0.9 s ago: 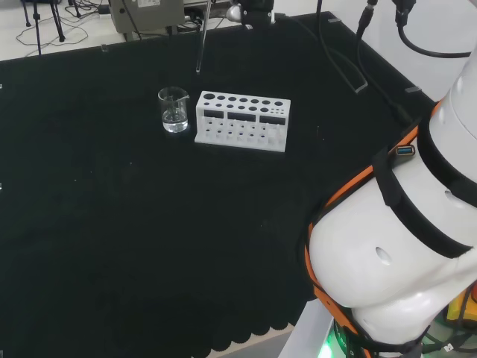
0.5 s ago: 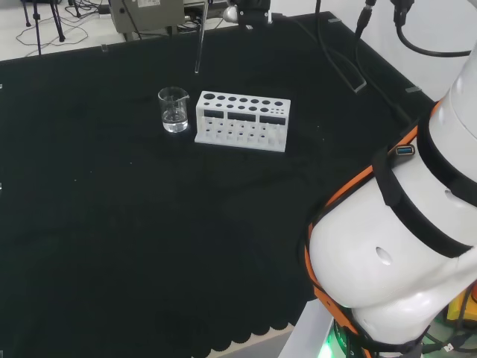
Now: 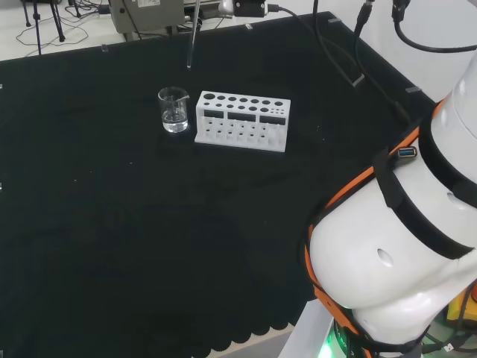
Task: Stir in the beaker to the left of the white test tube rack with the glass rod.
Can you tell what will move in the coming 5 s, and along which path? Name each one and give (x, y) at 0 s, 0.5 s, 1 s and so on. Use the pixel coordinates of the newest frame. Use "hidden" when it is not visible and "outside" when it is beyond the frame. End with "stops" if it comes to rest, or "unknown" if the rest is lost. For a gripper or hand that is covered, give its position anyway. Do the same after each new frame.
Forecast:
glass rod: (195, 25) (180, 24) (170, 25) (169, 29) (174, 45) (177, 59) (176, 68) (174, 75) (179, 75) (181, 78) (170, 83)
robot's hand: outside outside outside outside outside (165, 15) (161, 25) (158, 32) (164, 32) (170, 36) (149, 43)

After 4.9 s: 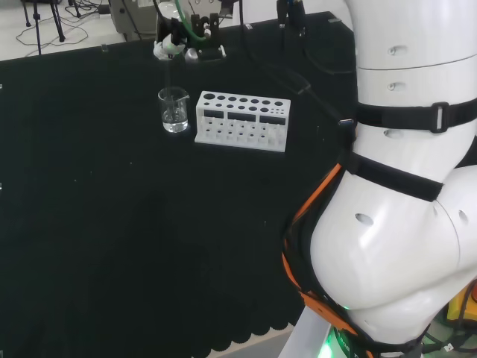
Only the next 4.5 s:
glass rod: (168, 84) (177, 79) (186, 74) (180, 74) (175, 74) (179, 73) (180, 76) (172, 77) (173, 67) (173, 62)
robot's hand: (151, 43) (151, 36) (173, 31) (159, 35) (146, 34) (167, 27) (170, 33) (151, 36) (147, 22) (165, 24)

